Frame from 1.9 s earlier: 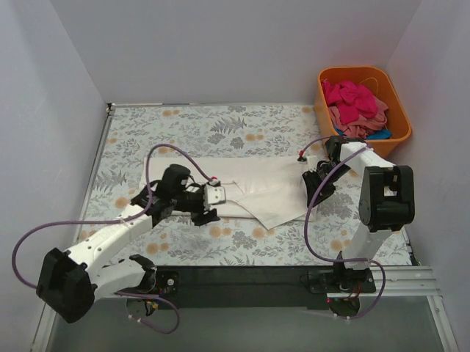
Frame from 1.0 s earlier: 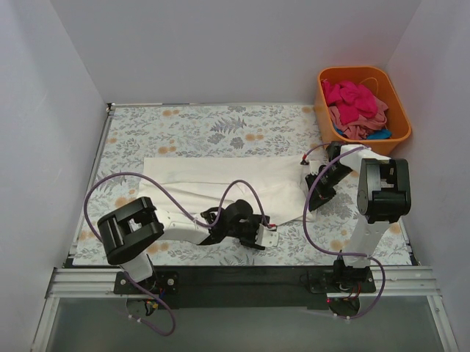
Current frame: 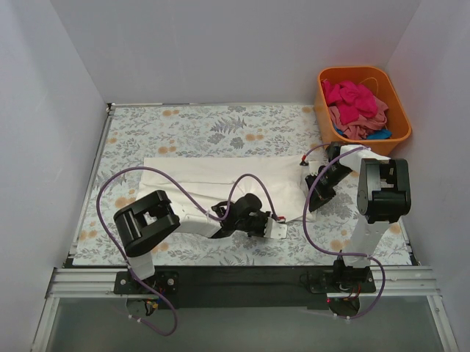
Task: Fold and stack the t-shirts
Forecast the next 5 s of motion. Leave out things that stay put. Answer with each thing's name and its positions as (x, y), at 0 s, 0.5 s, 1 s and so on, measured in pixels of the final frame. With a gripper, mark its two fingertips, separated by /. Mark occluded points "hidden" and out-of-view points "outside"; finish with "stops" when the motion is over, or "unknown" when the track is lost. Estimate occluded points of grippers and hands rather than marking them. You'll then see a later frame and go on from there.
robot's left gripper: (273, 225)/(272, 231) (273, 228)/(273, 230) (270, 228)/(270, 230) (271, 225)/(270, 231) (271, 226)/(271, 227) (267, 193)/(267, 194) (254, 170)/(254, 171) (251, 164)/(251, 165) (247, 173)/(247, 174) (240, 184)/(240, 189) (207, 176)/(210, 180)
robot's right gripper: (310, 211)/(311, 211) (310, 210)/(310, 210) (310, 209)/(310, 209) (309, 209)/(309, 209) (308, 205)/(308, 205) (303, 185)/(303, 185) (296, 167)/(296, 167) (293, 165)/(293, 165) (293, 187)/(293, 187) (295, 194)/(301, 193) (282, 190)/(284, 188)

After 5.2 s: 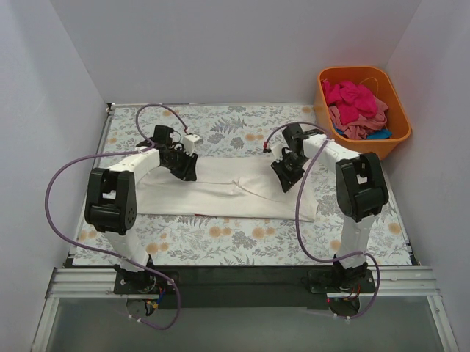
white t-shirt with red Coca-Cola print: (229, 187) (220, 172) (222, 169) (224, 167) (231, 180) (236, 193) (236, 190) (235, 186) (235, 186) (237, 178) (237, 176)
robot's left gripper: (194, 177)/(197, 179) (172, 180)/(176, 182) (178, 175)/(182, 178) (187, 202)/(188, 204) (260, 224)/(261, 227) (225, 173)/(227, 174) (197, 161)/(200, 160) (209, 157)/(212, 157) (211, 165)/(214, 164) (213, 149)/(216, 148) (213, 139)/(215, 139)
robot's right gripper: (284, 191)/(286, 189) (272, 150)/(275, 147) (271, 119)/(277, 113) (281, 141)/(288, 137) (294, 153)/(298, 151) (280, 161)/(282, 160) (259, 139)/(262, 137) (261, 126)/(265, 122) (256, 163)/(258, 161) (254, 151)/(257, 149) (255, 152)/(260, 149)

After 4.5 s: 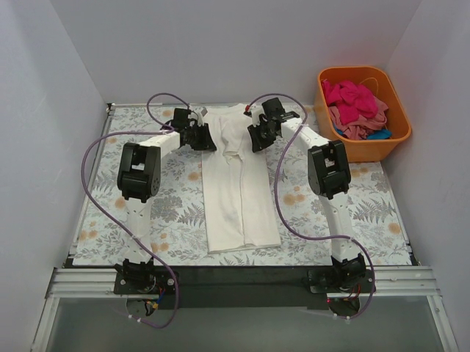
robot's left gripper: (213, 149)/(216, 148) (213, 139)/(215, 139) (209, 141)/(213, 141) (207, 150)/(210, 150) (208, 140)/(211, 140) (200, 98)/(218, 105) (208, 184)/(215, 206) (211, 227)/(213, 242) (211, 232)/(211, 246) (213, 234)/(213, 236) (215, 223)/(215, 225)
robot's right gripper: (254, 151)/(257, 149) (255, 152)/(260, 149) (259, 150)/(263, 146) (262, 163)/(266, 159) (261, 159)/(266, 155) (261, 122)/(274, 102) (255, 212)/(253, 185) (262, 238)/(259, 227) (262, 238)/(260, 231) (260, 234)/(260, 234) (263, 227)/(263, 227)

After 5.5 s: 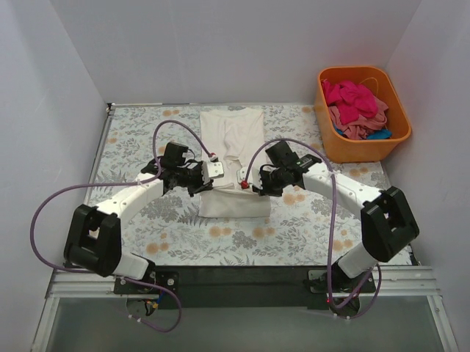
white t-shirt with red Coca-Cola print: (234, 164) (233, 158) (233, 154) (232, 150) (232, 150) (232, 150) (232, 150) (232, 150) (232, 149) (233, 147) (233, 153)
robot's left gripper: (212, 187)/(213, 188) (213, 162)/(213, 163) (213, 156)/(213, 157) (213, 150)/(213, 152) (197, 132)/(205, 140) (222, 180)/(227, 179) (213, 190)/(218, 185) (203, 167)/(209, 172) (211, 186)/(213, 195) (211, 190)/(211, 192) (215, 155)/(215, 156)
robot's right gripper: (261, 194)/(261, 194) (258, 170)/(258, 170) (257, 163)/(257, 163) (257, 158)/(257, 158) (262, 145)/(268, 131) (240, 188)/(244, 186) (252, 195)/(256, 196) (266, 177)/(269, 170) (261, 194)/(263, 185) (262, 189)/(262, 189) (265, 150)/(265, 150)

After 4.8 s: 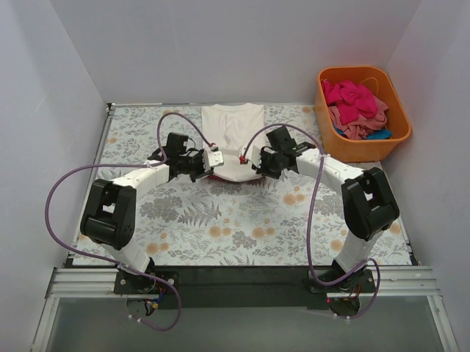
white t-shirt with red Coca-Cola print: (233, 144) (233, 171) (234, 200) (235, 202) (234, 202) (232, 193) (231, 194) (234, 217) (233, 223) (232, 216) (232, 216)
robot's left gripper: (213, 172)/(213, 173) (213, 165)/(214, 166) (210, 218)/(209, 220) (210, 194)/(210, 195) (206, 176)/(206, 177) (203, 165)/(204, 166) (203, 173)/(203, 174) (209, 201)/(209, 202) (206, 190)/(206, 191) (200, 169)/(202, 174) (214, 188)/(220, 191)
robot's right gripper: (263, 174)/(263, 174) (271, 161)/(271, 161) (277, 218)/(277, 218) (274, 192)/(274, 192) (268, 176)/(268, 176) (262, 163)/(262, 163) (256, 169)/(256, 169) (264, 203)/(264, 203) (261, 192)/(261, 192) (259, 181)/(261, 175) (255, 193)/(257, 187)

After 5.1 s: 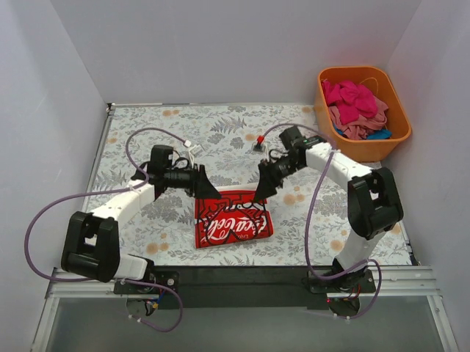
white t-shirt with red Coca-Cola print: (232, 216) (233, 215) (235, 214) (239, 212) (241, 211) (248, 210) (260, 208) (303, 207) (334, 208) (353, 208) (359, 208)
robot's left gripper: (215, 193)/(221, 195) (209, 197)/(214, 191) (223, 215)/(225, 212) (217, 233)/(221, 226) (212, 183)/(217, 181) (182, 157)/(195, 156) (174, 152)/(189, 153) (172, 147)/(188, 149) stops
robot's right gripper: (253, 200)/(255, 195) (256, 221)/(260, 223) (248, 221)/(249, 218) (254, 232)/(256, 235) (256, 194)/(264, 185) (229, 206)/(241, 188) (247, 222)/(256, 204) (303, 218)/(316, 202) (335, 221)/(345, 204) (357, 221)/(365, 203) (363, 223)/(370, 204)

